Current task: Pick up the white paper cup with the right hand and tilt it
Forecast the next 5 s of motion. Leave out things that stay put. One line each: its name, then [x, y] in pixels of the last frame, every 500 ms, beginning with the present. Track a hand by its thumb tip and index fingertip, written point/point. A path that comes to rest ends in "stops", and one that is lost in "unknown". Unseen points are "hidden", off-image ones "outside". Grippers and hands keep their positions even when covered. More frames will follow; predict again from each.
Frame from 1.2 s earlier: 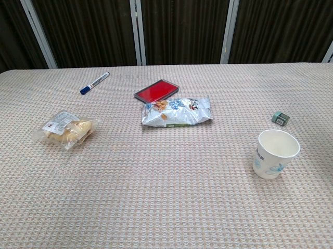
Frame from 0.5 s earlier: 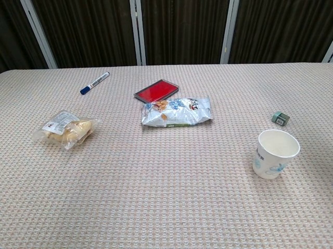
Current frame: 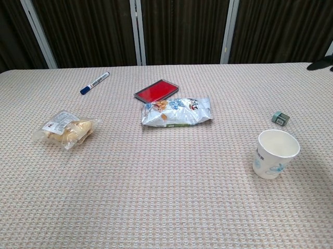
white paper cup: [275, 154] [275, 154] [275, 154] [270, 149] [258, 139] [246, 138] [263, 136] [270, 136] [270, 136] [267, 132] [253, 117]
five-fingered robot hand: [332, 130]/[307, 68] [295, 159]/[269, 107] [277, 163]/[258, 123] [271, 155]/[258, 129] [258, 140]/[251, 118] [249, 139]/[246, 118] [273, 139]/[268, 112] [271, 145]/[265, 108] [256, 153]/[250, 124] [253, 146]/[248, 123] [239, 123]/[238, 103]

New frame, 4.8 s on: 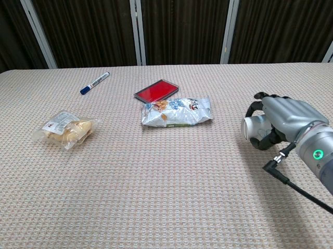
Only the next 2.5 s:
white paper cup: [264, 127] [237, 102] [248, 128] [257, 139] [270, 139] [279, 142]
five-fingered robot hand: [250, 139]/[246, 119] [223, 100]/[227, 80] [235, 123]/[241, 107] [247, 132]/[253, 116] [267, 129]/[274, 110] [280, 127]/[287, 102]

